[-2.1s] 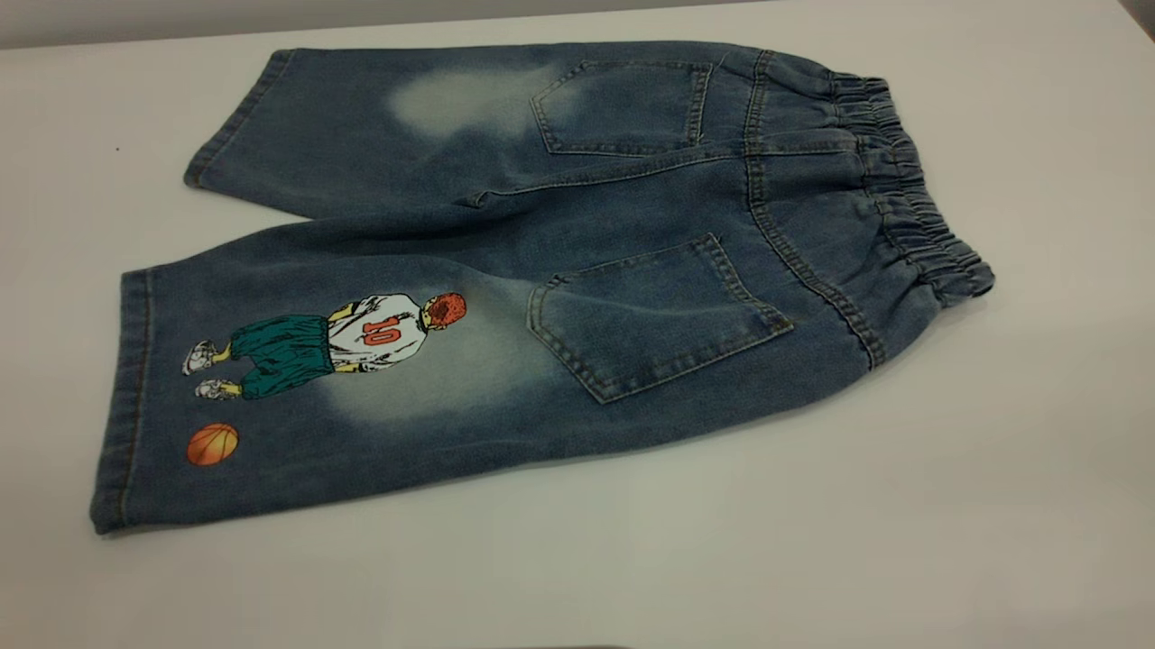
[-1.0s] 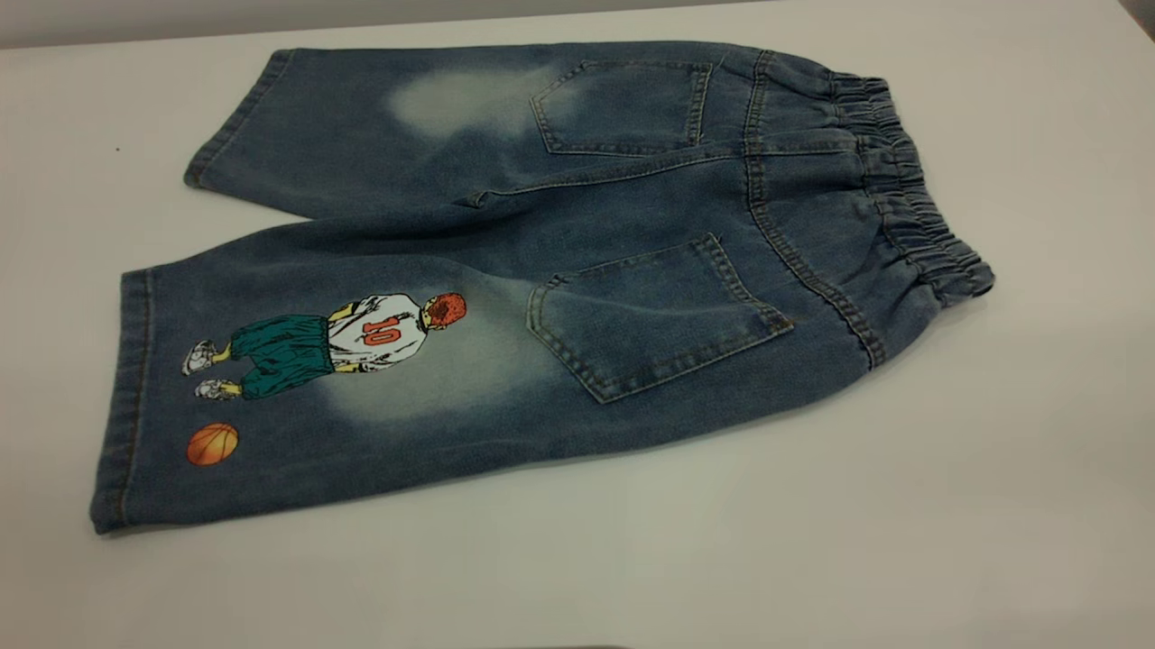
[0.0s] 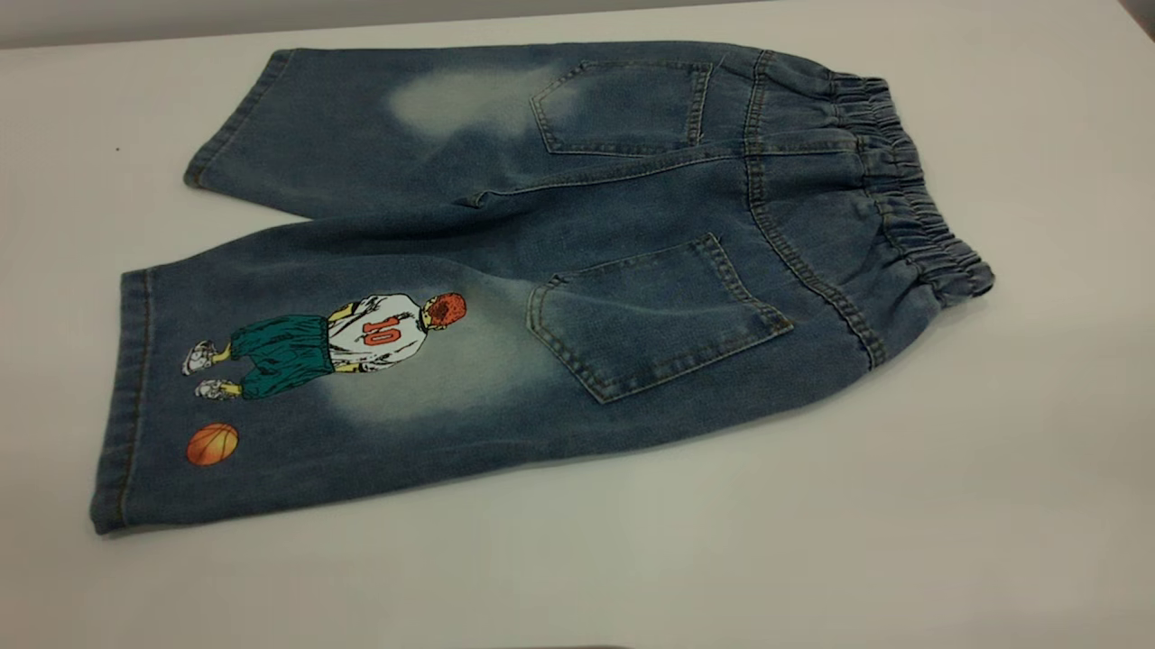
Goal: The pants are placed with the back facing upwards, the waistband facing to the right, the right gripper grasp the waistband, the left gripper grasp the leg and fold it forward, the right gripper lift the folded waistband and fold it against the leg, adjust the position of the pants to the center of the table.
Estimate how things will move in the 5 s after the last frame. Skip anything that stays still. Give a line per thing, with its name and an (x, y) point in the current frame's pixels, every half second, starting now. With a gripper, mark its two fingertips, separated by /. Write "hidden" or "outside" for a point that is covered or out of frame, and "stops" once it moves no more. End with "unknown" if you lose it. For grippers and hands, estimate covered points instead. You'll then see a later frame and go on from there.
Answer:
robot's left gripper: outside outside outside (46, 188)/(117, 154) (69, 177)/(140, 147) (68, 174)/(139, 144) (68, 173)/(139, 144) (69, 180)/(139, 152) outside outside/(42, 458) (16, 551)/(103, 536)
robot's right gripper: outside outside outside outside (973, 200)/(1059, 242) (921, 259)/(997, 298) (896, 271)/(966, 307) (916, 286)/(922, 289) (915, 286)/(919, 288) (904, 280)/(908, 282) (904, 281)/(908, 283)

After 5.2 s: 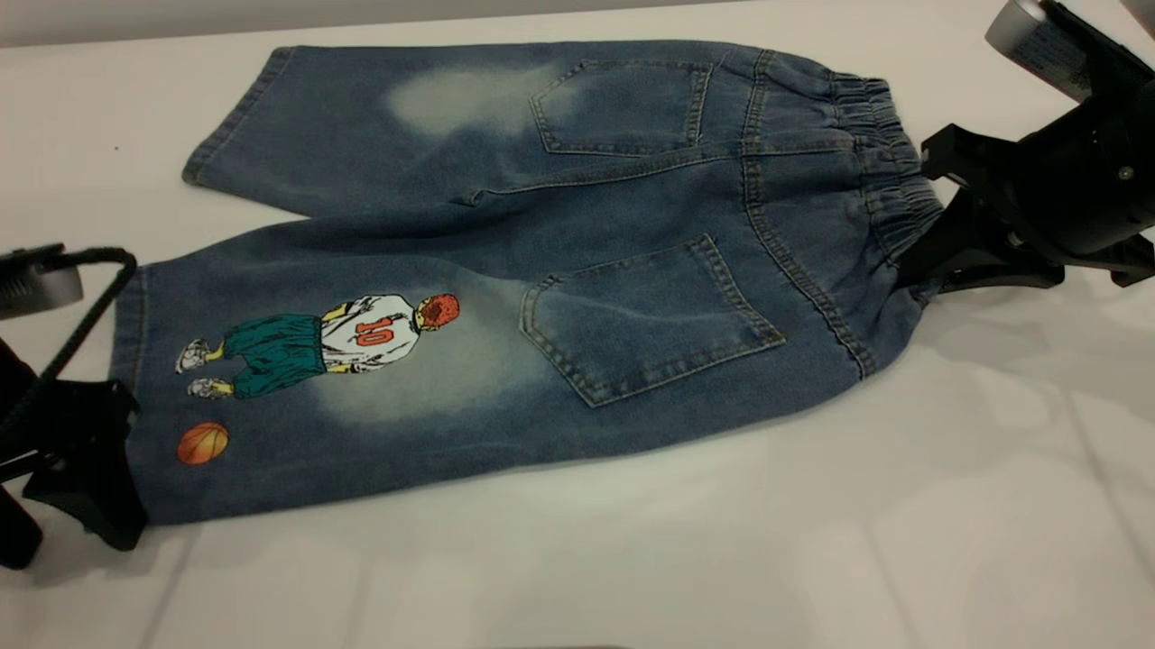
blue denim pants: (540, 269) (540, 267) (540, 265) (548, 243) (559, 153) (590, 153) (617, 145) (658, 128) (684, 120) (701, 118) (706, 128)
robot's left gripper: (23, 568)/(109, 556) (53, 539)/(120, 529) (83, 516)/(119, 510) (119, 389)/(126, 388) (23, 23)/(30, 22) (186, 27)/(192, 26) outside (290, 10)/(295, 11) outside outside outside/(379, 11)
robot's right gripper: (904, 281)/(908, 284) (904, 281)/(908, 284) (904, 282)/(908, 284) (912, 162)/(916, 164) (1000, 59)/(1006, 61) (990, 114)/(995, 116) (983, 81)/(988, 84) (1056, 64)/(1061, 67) (1015, 70)/(1019, 73) (1026, 35)/(1044, 42) (1011, 23)/(1099, 52)

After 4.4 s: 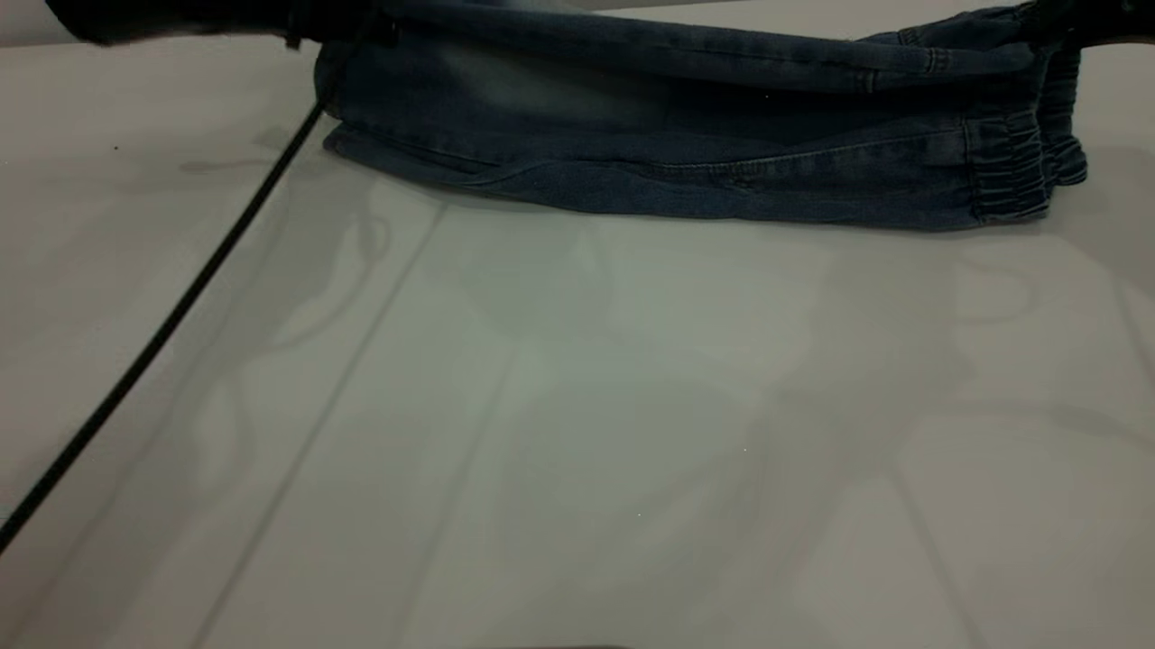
robot's left gripper: outside outside/(373, 1) (388, 56)/(434, 70) (523, 117)/(568, 133) (572, 133)/(617, 143) (555, 7)/(604, 17) (582, 105)/(625, 118) (582, 105)/(625, 117) (582, 105)/(625, 117) (580, 118)/(623, 130) (608, 126)/(652, 138)
robot's right gripper: (1028, 36)/(1039, 40) (1012, 25)/(1099, 53) outside/(982, 16) (876, 33)/(924, 67) (872, 29)/(919, 63) (880, 34)/(929, 66) (1036, 72)/(1096, 105) (1005, 147)/(1059, 172) (967, 166)/(1007, 194) (937, 131)/(940, 134) (918, 20)/(919, 24)

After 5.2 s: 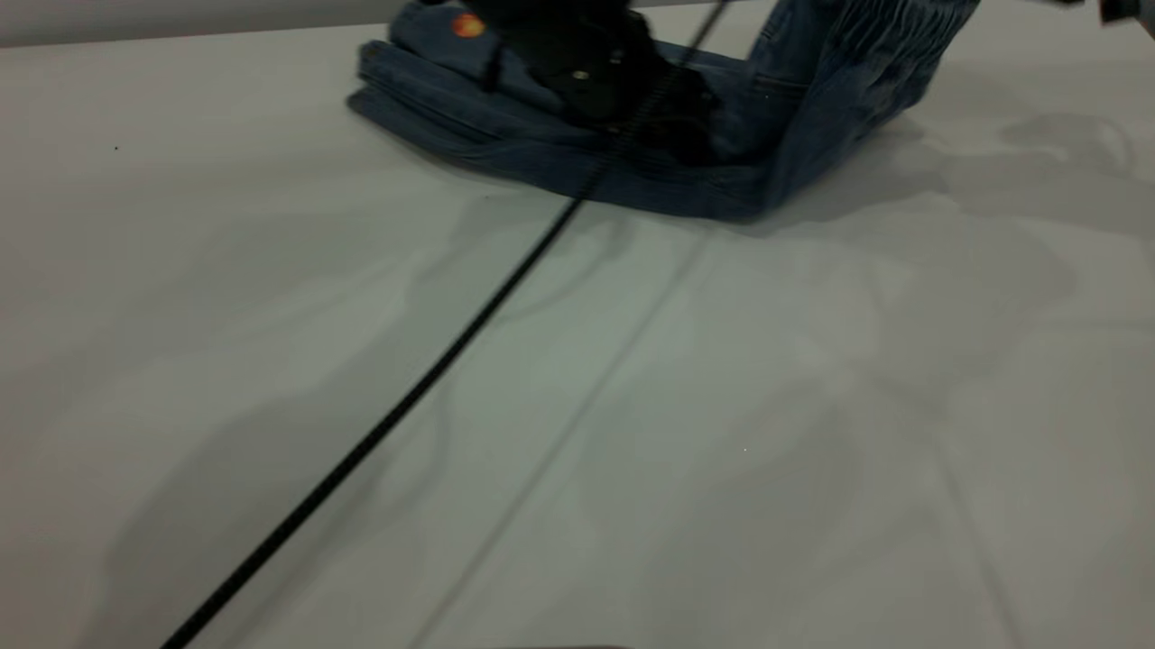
blue denim pants: (682, 105) (678, 108) (636, 105) (616, 105) (611, 107) (607, 110) (602, 111) (595, 109) (580, 117) (563, 130) (562, 131)
robot's left gripper: (654, 137)/(699, 152) outside (431, 23)/(475, 49) (465, 105)/(508, 125) (597, 149)/(641, 169) outside outside outside outside outside (498, 41)/(530, 66)
robot's right gripper: outside outside outside outside outside outside outside outside outside outside outside/(874, 4)

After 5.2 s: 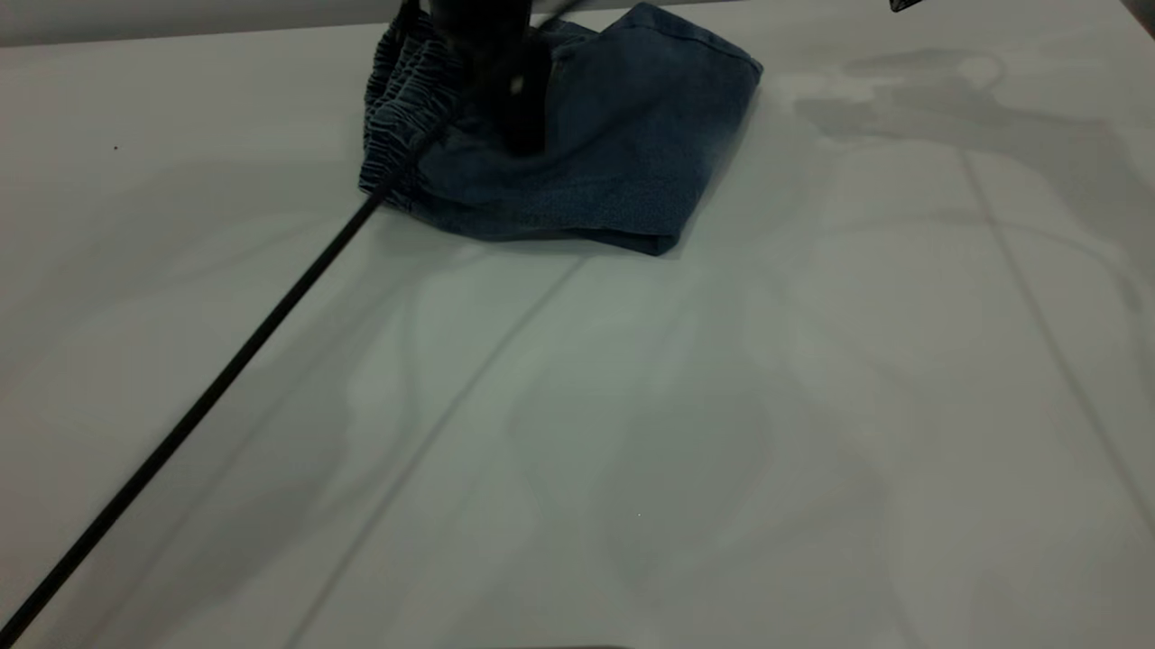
blue denim pants: (561, 132) (572, 143) (608, 148) (623, 147) stops
robot's left gripper: (514, 105)/(530, 136) (520, 165)/(552, 191) (591, 184)/(640, 202) outside/(680, 6) outside outside outside outside stops
robot's right gripper: outside/(874, 5) outside/(878, 9) outside outside outside outside stops

